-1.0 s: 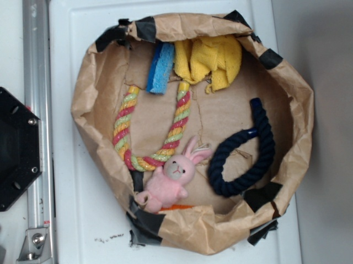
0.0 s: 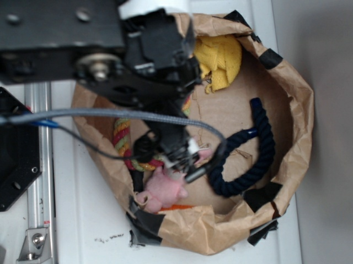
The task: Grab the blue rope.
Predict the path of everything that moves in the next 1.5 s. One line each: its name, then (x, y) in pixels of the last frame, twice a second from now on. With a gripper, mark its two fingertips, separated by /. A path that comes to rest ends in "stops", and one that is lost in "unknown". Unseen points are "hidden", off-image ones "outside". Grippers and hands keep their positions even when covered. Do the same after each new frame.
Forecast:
dark blue rope: (244, 156) (244, 156) (242, 158) (237, 164)
black robot gripper: (165, 140)/(171, 88) (216, 161)/(208, 104) (239, 164)/(234, 118) (235, 163)/(232, 136)

